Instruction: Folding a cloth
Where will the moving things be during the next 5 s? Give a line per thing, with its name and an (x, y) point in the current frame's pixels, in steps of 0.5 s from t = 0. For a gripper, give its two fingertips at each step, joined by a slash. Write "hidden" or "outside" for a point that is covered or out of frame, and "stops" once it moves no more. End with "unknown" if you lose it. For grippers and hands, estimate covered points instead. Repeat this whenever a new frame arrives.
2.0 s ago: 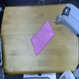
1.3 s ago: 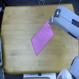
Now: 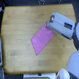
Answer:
pink cloth: (42, 37) (42, 38) (43, 37) (43, 37) (43, 37) (43, 36) (42, 36) (41, 38) (39, 41) (38, 43) (37, 44)
grey robot gripper: (47, 28)/(53, 28) (47, 29)/(53, 30) (48, 30)/(52, 30) (49, 30)/(50, 30) (49, 29)/(50, 29) (49, 28)/(50, 29) (48, 28)/(49, 28) (45, 30)/(46, 31) (40, 37)/(41, 37) (36, 41)/(37, 41) (33, 42)/(34, 42)

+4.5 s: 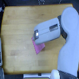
pink cloth: (38, 43) (37, 44) (37, 44) (37, 44) (37, 44) stops
grey robot gripper: (36, 41)/(37, 41) (33, 42)/(34, 42) (33, 41)/(34, 41) (32, 41)/(34, 41) (31, 41)/(36, 41) (31, 39)/(37, 39) (32, 34)/(39, 34) (34, 27)/(42, 28) (38, 17)/(46, 18) (43, 11)/(52, 12) (51, 10)/(59, 11)

